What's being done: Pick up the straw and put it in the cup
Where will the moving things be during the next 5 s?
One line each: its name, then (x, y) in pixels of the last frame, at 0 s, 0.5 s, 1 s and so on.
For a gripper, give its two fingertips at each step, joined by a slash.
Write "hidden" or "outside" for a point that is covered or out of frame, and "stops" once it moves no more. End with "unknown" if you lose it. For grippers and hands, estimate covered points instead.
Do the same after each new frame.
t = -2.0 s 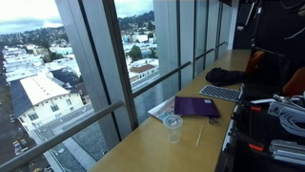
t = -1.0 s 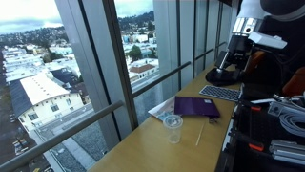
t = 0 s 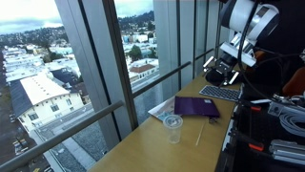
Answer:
gripper: (219, 87)/(203, 77) (203, 91)/(194, 81) (211, 116)/(201, 104) (211, 117)/(202, 105) (220, 128)/(206, 117) (218, 123)/(204, 114) (206, 119)/(192, 111) (205, 125)/(191, 118) (207, 132)/(193, 125) (201, 132)/(193, 129) (197, 131)/(197, 131)

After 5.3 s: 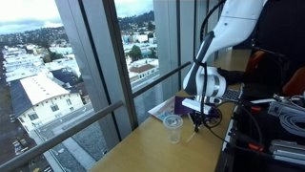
thin pale straw: (194, 134) (193, 138) (194, 140) (195, 127) (197, 114) (188, 110) (182, 111) (181, 114) (181, 116) (182, 116) (180, 118)
gripper: (197, 131)/(197, 131) (195, 135)/(195, 135) (197, 136)/(197, 136) (199, 126)/(199, 126) (198, 115)/(198, 115) (186, 108)/(186, 108) (181, 114)/(181, 114) stops

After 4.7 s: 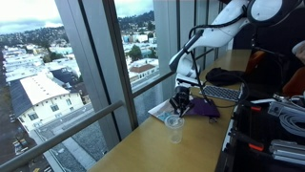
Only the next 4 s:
thin pale straw: (182, 116) (178, 121) (177, 124) stops
gripper: (182, 117)/(182, 117) (182, 113)/(178, 112) (184, 109)/(171, 104) (176, 95)/(158, 89) (171, 78)/(152, 72) (191, 86)/(172, 82) (204, 95)/(187, 93) (207, 96)/(189, 94) (208, 96)/(190, 94)

